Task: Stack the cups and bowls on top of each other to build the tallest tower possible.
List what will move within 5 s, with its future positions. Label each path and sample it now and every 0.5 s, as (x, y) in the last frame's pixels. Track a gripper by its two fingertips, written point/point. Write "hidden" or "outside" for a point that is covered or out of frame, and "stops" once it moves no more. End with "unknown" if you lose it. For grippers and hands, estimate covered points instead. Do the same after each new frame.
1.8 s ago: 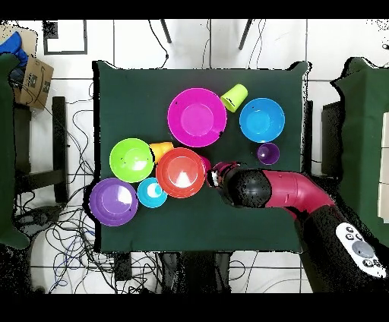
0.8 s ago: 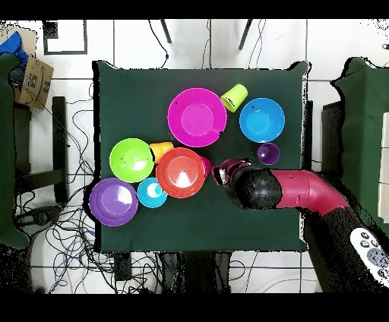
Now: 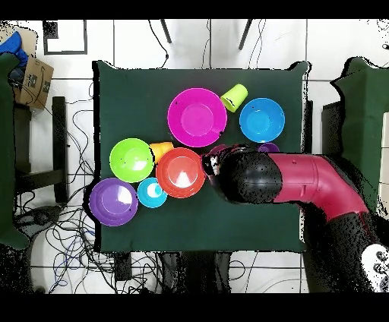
gripper: (215, 155)/(229, 151) (199, 136)/(215, 133) (196, 124)/(213, 126) (195, 121)/(212, 123) (191, 119)/(209, 120) (185, 113)/(203, 114) (184, 110)/(201, 110) (184, 118)/(198, 117) (181, 124)/(194, 122) (174, 123)/(187, 121) (173, 120)/(186, 118)

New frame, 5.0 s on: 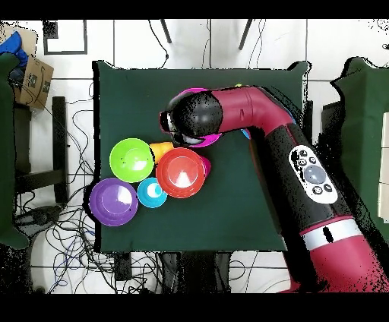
gripper: (173, 120)/(186, 118) (176, 115)/(190, 111) (173, 107)/(187, 103) (173, 102)/(187, 98) (179, 102)/(194, 98) (183, 102)/(197, 98) (179, 98)/(193, 94) (175, 103)/(188, 99) (178, 111)/(191, 107) (181, 116)/(193, 112) (184, 121)/(195, 118)

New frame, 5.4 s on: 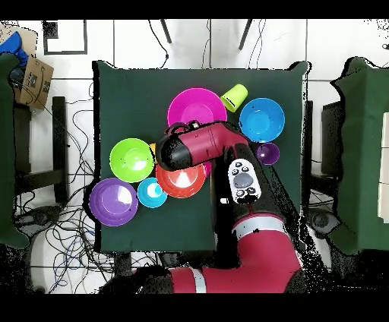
gripper: (181, 126)/(192, 123) (179, 124)/(191, 121) (176, 123)/(188, 120) (169, 122)/(182, 120) (163, 126)/(176, 124) (167, 128)/(180, 127) (174, 135)/(187, 134) (177, 144)/(189, 143) (179, 151)/(190, 150) (177, 158)/(188, 157) (178, 162)/(189, 161)

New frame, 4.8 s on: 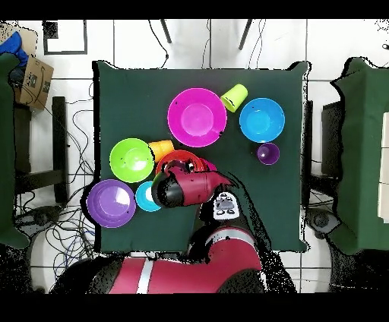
gripper: (177, 160)/(188, 159) (178, 162)/(189, 161) (179, 164)/(190, 163) (178, 164)/(189, 163) (179, 159)/(190, 158) (180, 153)/(191, 153) (184, 145)/(196, 145) (185, 142)/(198, 142) (177, 139)/(190, 139) (168, 128)/(182, 128) (170, 106)/(185, 106)

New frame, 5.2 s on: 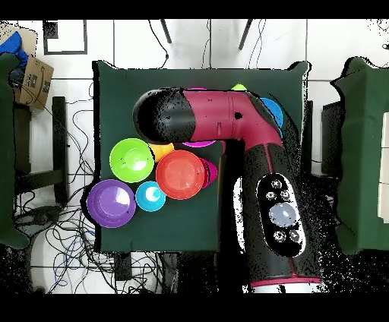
gripper: (170, 97)/(185, 97) (170, 80)/(186, 80) (171, 65)/(189, 66) (173, 62)/(190, 63) (173, 64)/(189, 65) (174, 63)/(190, 64) (175, 74)/(189, 76) (176, 86)/(189, 87) (172, 88)/(185, 89) (165, 89)/(178, 89) (163, 85)/(176, 84)

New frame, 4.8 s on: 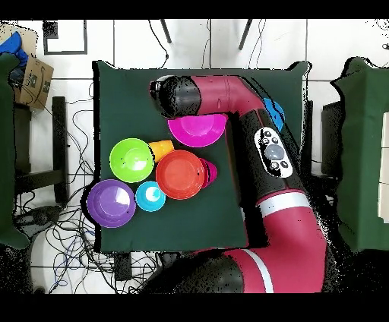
gripper: (163, 86)/(176, 86) (164, 84)/(177, 84) (167, 87)/(179, 87) (168, 93)/(180, 92) (173, 97)/(175, 97) (175, 92)/(175, 92) (176, 90)/(176, 90) (171, 92)/(183, 90) (171, 95)/(184, 93) (173, 103)/(185, 101) (174, 113)/(185, 111)

